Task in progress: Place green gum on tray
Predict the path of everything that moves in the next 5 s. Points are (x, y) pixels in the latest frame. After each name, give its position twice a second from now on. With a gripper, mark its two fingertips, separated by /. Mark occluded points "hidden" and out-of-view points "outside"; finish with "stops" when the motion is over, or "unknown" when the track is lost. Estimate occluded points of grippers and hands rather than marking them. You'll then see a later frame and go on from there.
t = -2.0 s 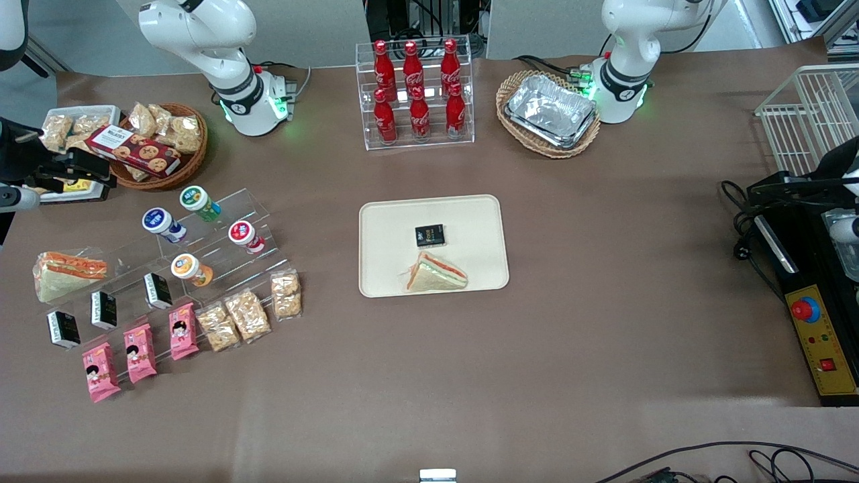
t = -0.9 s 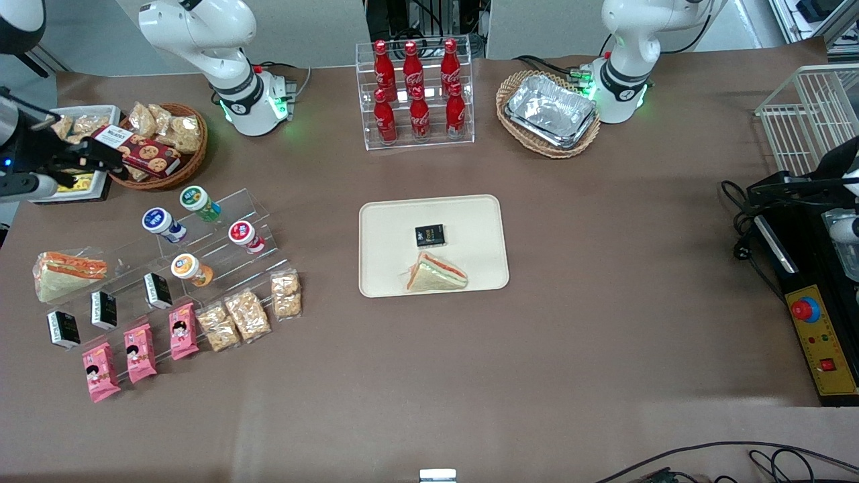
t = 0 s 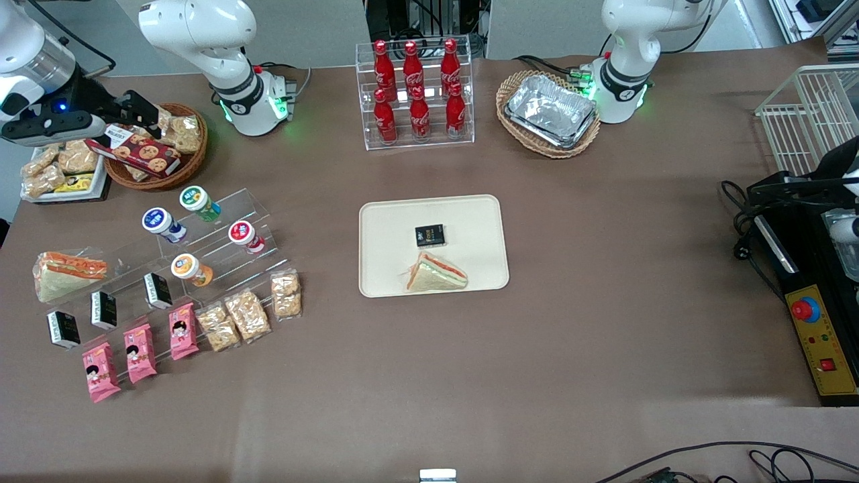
green gum bottle with white lid: (200, 203) (200, 203) (200, 203) (200, 203) (200, 203) (200, 203) (200, 203) (200, 203) (196, 195) (190, 185) (185, 175)
gripper: (113, 144)/(159, 136) (119, 152)/(164, 145) (141, 179)/(183, 172) (165, 203)/(204, 196) (173, 205)/(210, 199) (174, 206)/(211, 200) (178, 208)/(214, 202) (187, 208)/(210, 204) (187, 208)/(210, 205) (170, 196)/(194, 192) (146, 175)/(173, 170)

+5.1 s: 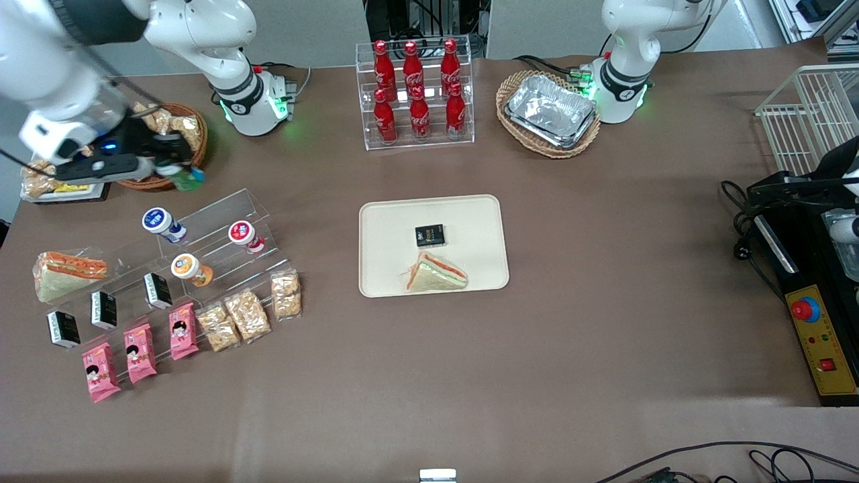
green gum bottle with white lid: (184, 173) (297, 172) (379, 200) (399, 226) stops
gripper: (162, 173)/(190, 169) (283, 155)/(310, 157) (366, 203)/(390, 207) (388, 232)/(408, 235) (388, 231)/(408, 235) (389, 230)/(409, 234) (381, 227)/(414, 233) (376, 229)/(409, 235) (322, 199)/(363, 205) (177, 194)/(226, 194) (61, 190)/(111, 183)

